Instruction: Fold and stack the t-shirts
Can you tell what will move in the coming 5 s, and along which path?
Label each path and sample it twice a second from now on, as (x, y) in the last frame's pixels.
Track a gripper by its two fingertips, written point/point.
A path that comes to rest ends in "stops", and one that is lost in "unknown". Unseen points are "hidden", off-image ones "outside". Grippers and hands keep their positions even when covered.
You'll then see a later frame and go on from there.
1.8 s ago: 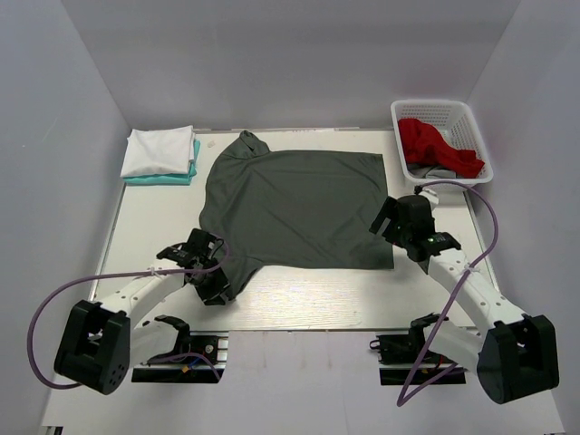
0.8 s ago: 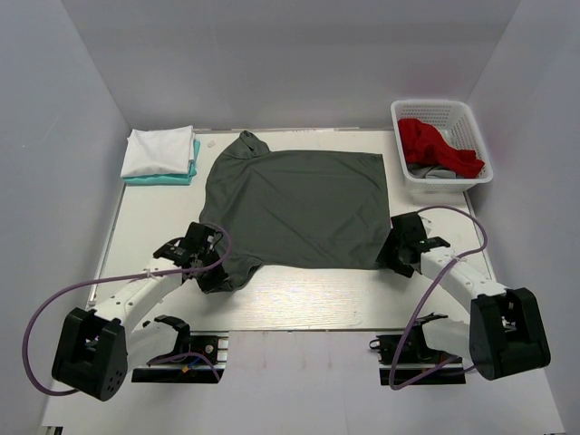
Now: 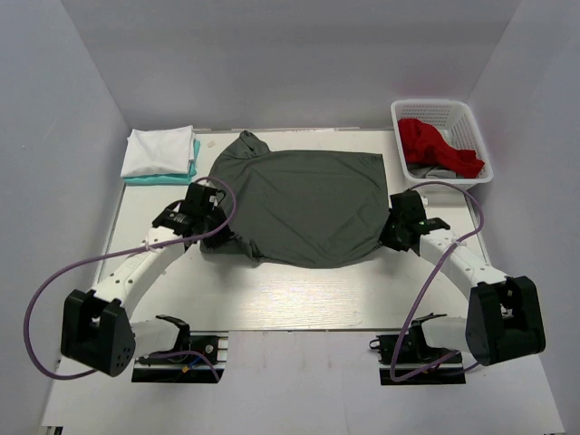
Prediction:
dark grey t-shirt: (294, 204) (294, 195) (294, 189) (294, 186) (294, 185) (294, 185) (296, 191) (296, 215) (295, 226) stops
robot's left gripper: (236, 240)/(236, 240) (233, 206)/(233, 206) (234, 190)/(234, 190) (218, 172)/(243, 164) (208, 187)/(235, 177) (207, 226)/(232, 214) (193, 236)/(218, 222) (186, 278)/(209, 258) (185, 282)/(207, 258) (202, 192)/(226, 176) (217, 171)/(241, 162)
robot's right gripper: (383, 241)/(383, 241) (382, 215)/(382, 215) (383, 196)/(383, 196) (379, 189)/(392, 195) (362, 186)/(386, 198) (360, 206)/(383, 218) (368, 211)/(391, 223) (370, 234)/(395, 245) (364, 236)/(389, 244) (365, 197)/(391, 205) (364, 182)/(388, 191)

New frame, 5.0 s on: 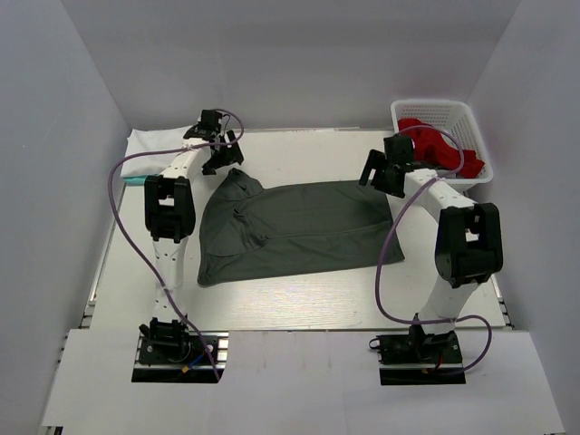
dark grey t-shirt: (295, 228) (295, 228) (295, 228) (295, 227) (295, 227) (295, 227) (298, 234) (300, 238) stops
robot's left gripper: (216, 171)/(240, 162) (232, 172)/(240, 171) (232, 170)/(233, 170) (231, 170)/(232, 170) (229, 172)/(231, 171) (221, 177)/(222, 177) (219, 206)/(220, 205) (225, 232)/(226, 231) (213, 257)/(237, 246) (215, 229)/(243, 215) (224, 239)/(251, 229)
robot's right gripper: (363, 182)/(388, 191) (369, 176)/(393, 186) (364, 177)/(387, 185) (367, 177)/(382, 184) (376, 180)/(376, 180) (373, 183)/(373, 183) (380, 180)/(380, 180) (383, 185)/(383, 185) (381, 201)/(406, 211) (363, 191)/(390, 197) (328, 209)/(353, 202)

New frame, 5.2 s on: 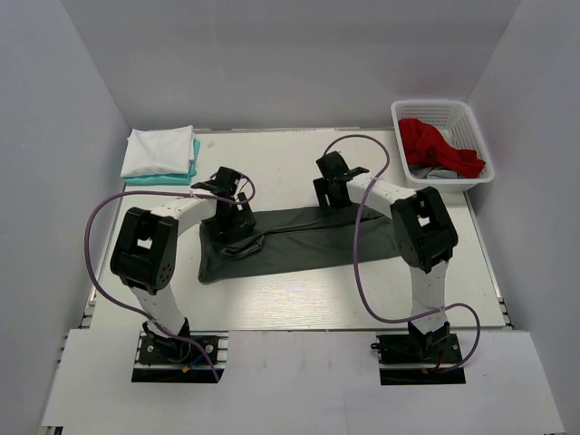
dark grey t-shirt: (300, 242) (300, 242) (300, 236) (299, 219) (298, 211) (300, 207) stops
robot's left gripper: (224, 239)/(250, 229) (223, 239)/(249, 228) (221, 239)/(248, 228) (242, 184)/(266, 175) (282, 144)/(300, 134) (290, 138)/(308, 131) (253, 109)/(279, 103) (229, 211)/(255, 201) (224, 225)/(251, 214) (258, 260)/(285, 260) (289, 292)/(310, 305)
robot's right gripper: (331, 208)/(356, 201) (347, 212)/(374, 208) (361, 225)/(389, 225) (344, 244)/(369, 248) (304, 310)/(321, 301) (290, 289)/(307, 273) (314, 262)/(340, 256) (301, 265)/(324, 257) (307, 271)/(332, 264) (313, 253)/(339, 247) (353, 256)/(382, 259)

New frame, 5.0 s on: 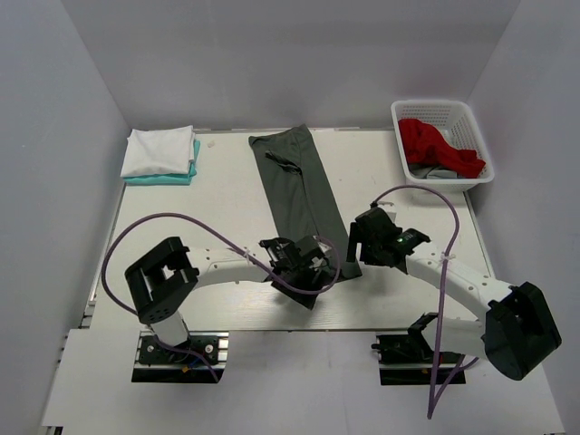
dark grey t-shirt: (303, 208) (302, 208) (302, 208) (301, 218) (299, 226) (298, 212) (297, 203) (296, 200) (295, 199) stops
robot's left gripper: (290, 292)/(312, 306) (291, 283)/(301, 289) (297, 287)/(297, 287) (291, 305)/(291, 305) (294, 308)/(294, 308) (290, 257)/(290, 257) (278, 224)/(278, 224) (274, 211)/(274, 211) (245, 184)/(273, 180) (227, 219)/(256, 212) (214, 251)/(243, 242)
robot's right gripper: (352, 255)/(381, 258) (347, 263)/(372, 267) (344, 271)/(354, 273) (350, 287)/(350, 287) (346, 285)/(346, 285) (337, 237)/(337, 237) (330, 203)/(330, 203) (325, 193)/(325, 193) (311, 171)/(325, 172) (300, 204)/(320, 203) (284, 200)/(302, 198)

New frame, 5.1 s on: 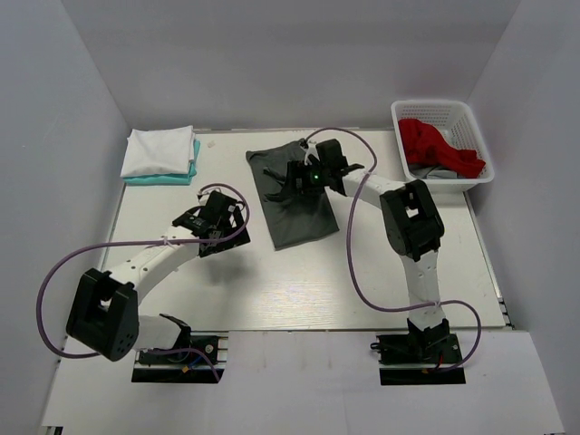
dark grey t-shirt: (293, 194) (289, 189) (289, 188) (289, 188) (296, 208) (302, 228) (300, 229) (300, 227) (296, 219) (292, 211) (292, 208)
robot's left gripper: (215, 249)/(244, 240) (227, 248)/(256, 241) (264, 243)/(282, 240) (278, 238)/(281, 238) (272, 249)/(272, 249) (272, 266)/(272, 266) (269, 247)/(269, 247) (266, 216)/(266, 216) (258, 200)/(258, 200) (248, 189)/(267, 185) (247, 191)/(274, 184)
robot's right gripper: (281, 193)/(299, 191) (285, 178)/(305, 179) (326, 210)/(349, 216) (324, 218)/(336, 221) (330, 239)/(330, 239) (338, 263)/(338, 263) (337, 242)/(337, 242) (329, 210)/(329, 210) (318, 188)/(318, 188) (304, 175)/(321, 180) (303, 171)/(321, 175)

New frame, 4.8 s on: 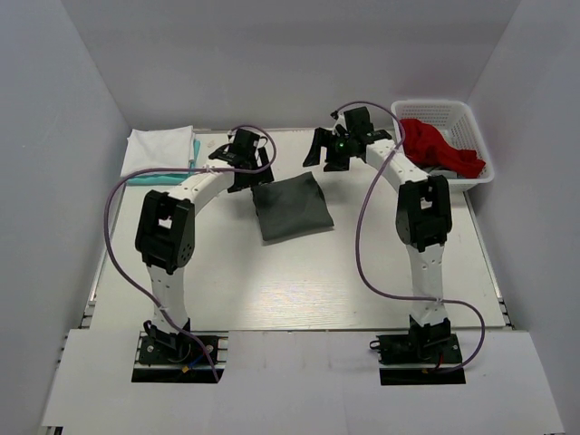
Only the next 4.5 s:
robot's left gripper: (241, 187)/(268, 180) (257, 187)/(283, 180) (253, 192)/(277, 182) (242, 182)/(268, 174) (266, 198)/(289, 190) (266, 202)/(288, 195) (251, 188)/(277, 182) (242, 214)/(267, 204) (261, 201)/(278, 196) (259, 207)/(284, 201)
robot's right gripper: (304, 164)/(324, 168) (291, 175)/(308, 179) (291, 178)/(304, 186) (291, 164)/(308, 167) (278, 202)/(290, 206) (282, 211)/(293, 216) (301, 184)/(320, 179) (345, 189)/(372, 195) (359, 191)/(386, 199) (364, 194)/(391, 202)

